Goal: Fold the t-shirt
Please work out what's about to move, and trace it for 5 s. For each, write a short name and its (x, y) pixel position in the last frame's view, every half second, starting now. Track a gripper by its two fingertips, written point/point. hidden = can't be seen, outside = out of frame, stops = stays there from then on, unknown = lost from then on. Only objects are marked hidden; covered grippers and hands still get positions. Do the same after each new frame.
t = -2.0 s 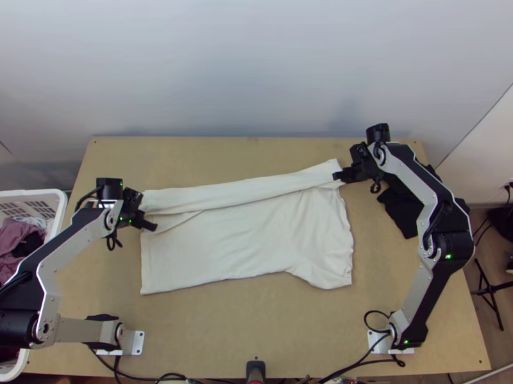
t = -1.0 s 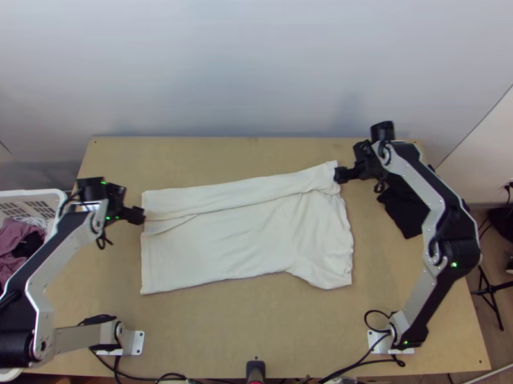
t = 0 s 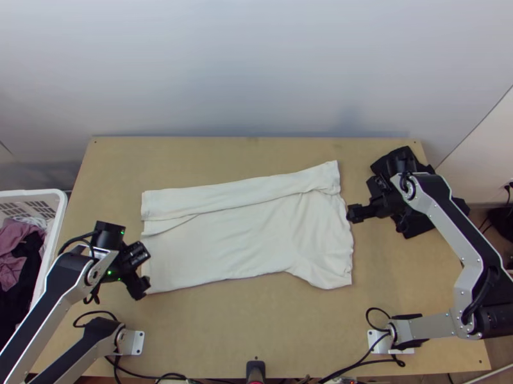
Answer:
white t-shirt: (253, 230) (253, 230) (253, 230) (253, 230) (253, 230) (253, 230) (253, 230) (254, 228) (255, 226) (254, 221) (249, 215)
robot's left gripper: (135, 256)/(150, 281) (143, 270)/(150, 297) (145, 275)/(150, 302) (145, 275)/(150, 301) (145, 275)/(150, 299) (146, 276)/(150, 293) (150, 288)/(150, 288) (145, 282)/(145, 282) (142, 271)/(142, 271) (140, 257)/(140, 257) (142, 239)/(142, 239)
robot's right gripper: (344, 219)/(369, 213) (343, 234)/(366, 230) (340, 243)/(361, 240) (341, 251)/(356, 249) (342, 252)/(352, 251) (343, 251)/(346, 251) (341, 251)/(342, 251) (347, 247)/(348, 247) (348, 238)/(349, 238) (347, 228)/(347, 228) (339, 203)/(339, 203)

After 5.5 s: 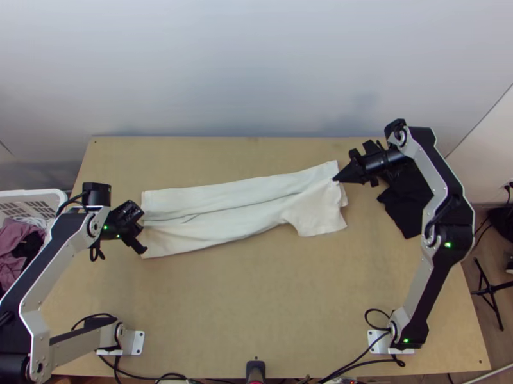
robot's left gripper: (143, 230)/(143, 230) (143, 224)/(143, 224) (134, 212)/(148, 222) (110, 201)/(134, 213) (133, 222)/(152, 224) (136, 217)/(153, 213) (131, 218)/(147, 213) (137, 219)/(153, 213) (145, 223)/(159, 218) stops
robot's right gripper: (331, 181)/(332, 181) (326, 172)/(327, 173) (323, 171)/(331, 179) (335, 162)/(347, 170) (338, 173)/(348, 176) (318, 193)/(321, 192) (292, 195)/(292, 195) stops

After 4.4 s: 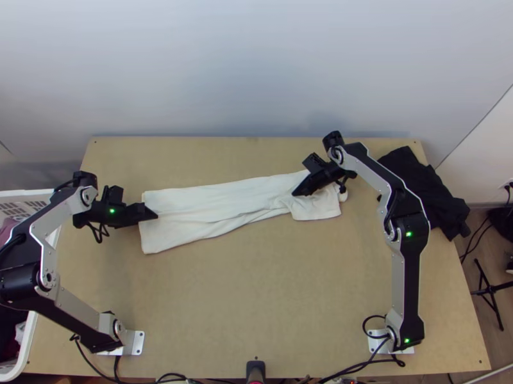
white t-shirt: (243, 206) (243, 206) (244, 206) (244, 206) (242, 206) (227, 208) (222, 206) (243, 200) (263, 198) (268, 199) (268, 199)
robot's left gripper: (143, 225)/(158, 220) (140, 227)/(155, 222) (152, 224)/(166, 218) (161, 223)/(167, 221) (159, 217)/(159, 217) (143, 214)/(143, 214) (135, 209)/(135, 209) (202, 181)/(202, 180) (278, 177)/(278, 177) (298, 189)/(301, 188) (283, 190)/(297, 187)
robot's right gripper: (291, 195)/(291, 195) (292, 195)/(292, 195) (293, 195)/(293, 195) (293, 196)/(293, 196) (293, 196)/(293, 196) (302, 181)/(302, 181) (312, 179)/(312, 179) (319, 192)/(319, 192) (332, 207)/(332, 207) (344, 209)/(344, 209) (344, 210)/(344, 210)

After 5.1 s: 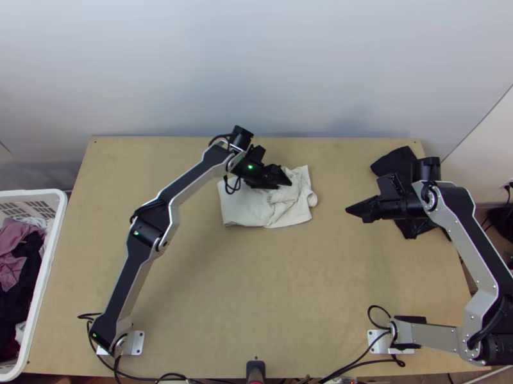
robot's left gripper: (278, 190)/(294, 187) (244, 193)/(259, 195) (240, 202)/(240, 202) (237, 208)/(237, 208) (237, 210)/(237, 210) (238, 210)/(238, 210) (240, 210)/(240, 210) (239, 212)/(239, 212) (239, 210)/(239, 210) (232, 179)/(250, 187) (191, 178)/(210, 184)
robot's right gripper: (344, 210)/(344, 210) (331, 208)/(331, 208) (295, 192)/(295, 192) (266, 192)/(266, 192) (296, 191)/(296, 191) (337, 185)/(337, 185) (303, 183)/(303, 183) (291, 195)/(291, 195) (320, 203)/(322, 202) (310, 207)/(328, 195) (318, 183)/(334, 180)

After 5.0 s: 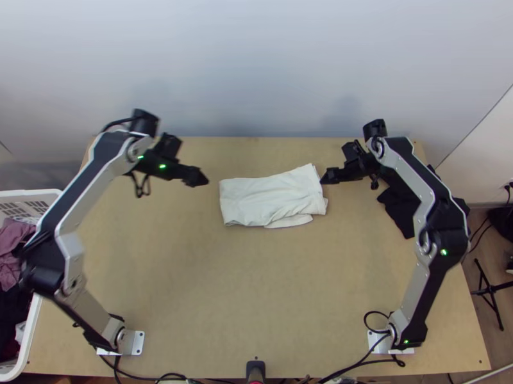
white t-shirt: (273, 199) (273, 199) (273, 199) (270, 199) (266, 198) (268, 191) (294, 160) (335, 145) (379, 147) (400, 161) (409, 180)
robot's left gripper: (191, 178)/(210, 184) (168, 189)/(188, 194) (162, 193)/(182, 197) (158, 194)/(178, 199) (151, 197)/(171, 200) (144, 199)/(164, 202) (142, 202)/(162, 205) (143, 205)/(162, 209) (143, 209)/(162, 215) (141, 215)/(159, 221) (140, 219)/(158, 224)
robot's right gripper: (318, 183)/(334, 180) (315, 181)/(329, 182) (304, 190)/(318, 191) (292, 194)/(306, 195) (289, 195)/(291, 195) (281, 178)/(283, 178) (294, 140)/(296, 141) (345, 126)/(346, 128) (392, 133)/(393, 135) (429, 144)/(430, 147) (435, 186)/(436, 188)

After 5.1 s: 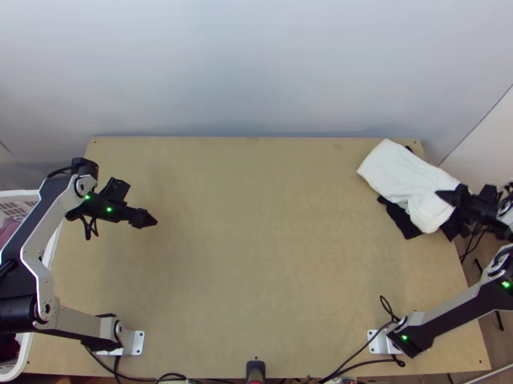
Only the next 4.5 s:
white t-shirt: (411, 184) (413, 185) (415, 186) (416, 186) (416, 186) (419, 188) stops
robot's left gripper: (140, 219)/(158, 225) (141, 220)/(159, 225) (141, 222)/(159, 227) (143, 224)/(162, 228) (138, 231)/(159, 235) (135, 235)/(157, 239) (134, 239)/(156, 244) (128, 236)/(151, 241) (115, 223)/(144, 230) (96, 223)/(130, 229)
robot's right gripper: (435, 191)/(436, 194) (441, 184)/(447, 194) (465, 181)/(480, 195) (448, 166)/(451, 167) (394, 163)/(394, 163) (397, 166)/(398, 166) (386, 166)/(402, 169) (391, 144)/(414, 146) (408, 157)/(447, 154) (406, 191)/(449, 190)

